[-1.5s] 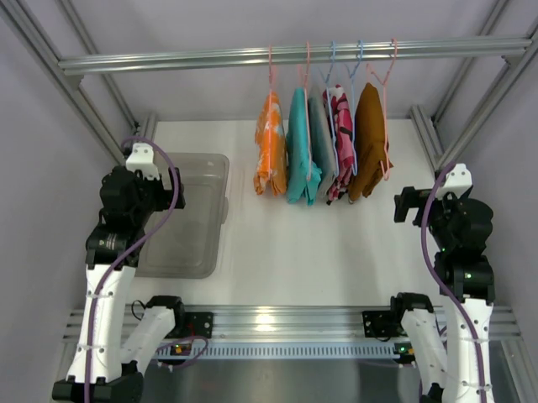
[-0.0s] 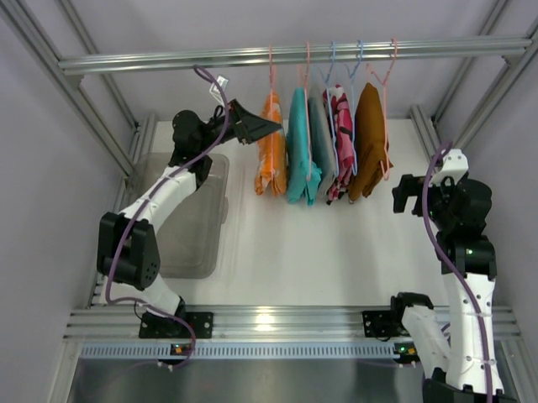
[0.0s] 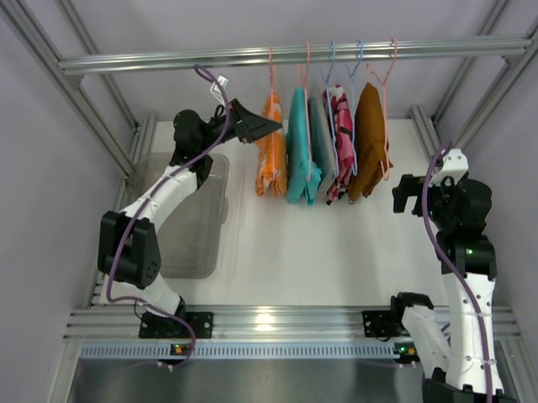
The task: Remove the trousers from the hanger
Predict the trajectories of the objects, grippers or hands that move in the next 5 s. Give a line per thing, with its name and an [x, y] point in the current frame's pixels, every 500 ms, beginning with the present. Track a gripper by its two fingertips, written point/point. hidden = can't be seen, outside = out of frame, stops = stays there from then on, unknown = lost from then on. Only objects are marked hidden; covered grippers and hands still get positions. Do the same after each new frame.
orange tie-dye trousers: [272, 149] [271, 151] [271, 152] [272, 154] [264, 167] [271, 196] [265, 196] [272, 201] [267, 197] [272, 201] [267, 190]
pink hanger: [273, 113] [273, 115] [272, 116] [271, 110] [265, 129] [271, 156] [269, 156] [270, 156] [269, 158] [269, 156] [270, 144]
robot's left gripper: [278, 123]/[281, 124] [282, 124]/[283, 123] [284, 125]/[284, 125] [283, 117]/[283, 117] [278, 146]/[278, 146] [281, 175]/[281, 175] [282, 173]/[282, 173] [283, 174]/[283, 174] [266, 172]/[274, 178] [212, 199]/[234, 226] [226, 218]/[244, 245]
robot's right gripper: [395, 189]/[430, 187] [395, 187]/[430, 185] [390, 187]/[424, 184] [386, 182]/[419, 176] [375, 166]/[402, 161] [311, 137]/[321, 135] [274, 133]/[281, 134] [258, 140]/[264, 142] [253, 141]/[253, 142] [252, 143]/[253, 143] [253, 128]/[253, 128]

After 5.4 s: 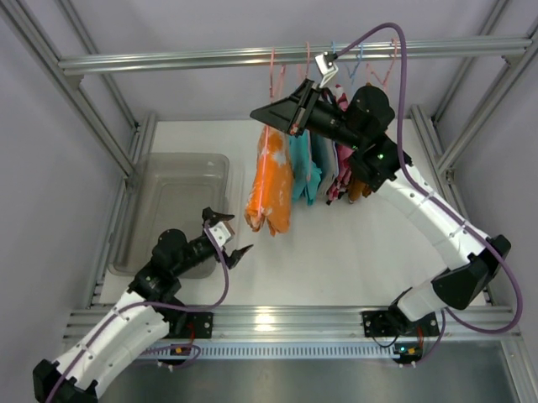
orange tie-dye trousers: [271, 179] [269, 178] [269, 177] [263, 176] [250, 183] [236, 138] [171, 106] [119, 158] [111, 191] [130, 221] [165, 225]
pink hanger: [268, 133] [267, 132] [269, 131] [276, 131] [280, 158] [274, 166] [267, 166] [270, 168] [271, 168] [270, 169] [287, 160]
robot's left gripper: [235, 217]/[253, 244] [240, 203]/[262, 226] [237, 184]/[261, 202] [243, 183]/[243, 184] [237, 150]/[237, 150] [222, 97]/[222, 97] [115, 52]/[115, 52] [90, 110]/[90, 110] [88, 150]/[88, 150] [122, 164]/[122, 164] [162, 154]/[162, 154]
robot's right gripper: [251, 113]/[251, 113] [250, 113]/[250, 113] [251, 112]/[251, 112] [266, 111]/[266, 111] [268, 148]/[268, 148] [260, 158]/[261, 158] [259, 168]/[259, 168] [263, 171]/[263, 171] [263, 171]/[263, 171] [263, 172]/[263, 172] [277, 167]/[277, 167]

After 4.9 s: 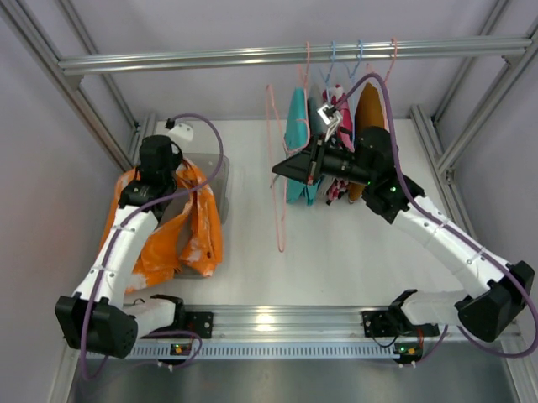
pink hanger: [282, 163] [305, 150] [349, 135] [398, 156] [410, 184] [394, 185] [360, 172] [309, 169] [269, 170] [249, 165] [238, 163]
robot's left gripper: [154, 160]/[154, 160] [158, 170]/[175, 170] [158, 159]/[190, 169] [176, 154]/[203, 173] [183, 152]/[208, 172] [185, 150]/[209, 171] [222, 161]/[237, 188] [224, 152]/[242, 173] [224, 165]/[239, 183] [232, 181]/[248, 195] [234, 180]/[239, 184]
robot's right gripper: [273, 168]/[273, 168] [289, 163]/[290, 163] [340, 155]/[340, 154] [406, 174]/[406, 174] [392, 203]/[393, 202] [381, 188]/[382, 188] [363, 185]/[363, 185] [301, 180]/[301, 179] [254, 170]/[254, 170] [239, 153]/[239, 153] [231, 151]/[231, 151]

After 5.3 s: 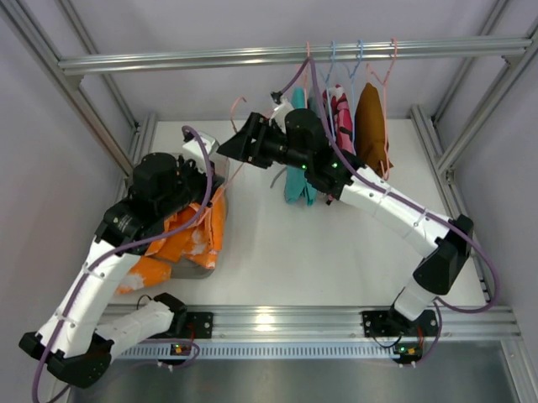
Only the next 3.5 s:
pink hanger: [233, 161] [187, 141] [147, 124] [114, 106] [117, 117] [119, 122] stops
robot's left gripper: [222, 178]/[222, 178] [171, 181]/[172, 181] [150, 149]/[150, 149] [114, 128]/[114, 128] [122, 141]/[122, 141] [99, 144]/[134, 139] [98, 149]/[139, 152] [199, 147]/[230, 161]
robot's right gripper: [217, 151]/[232, 155] [239, 155]/[260, 150] [279, 139]/[299, 129] [298, 144]/[317, 132] [304, 151]/[322, 141] [311, 154]/[331, 143] [354, 155]/[382, 147] [397, 169]/[434, 166]

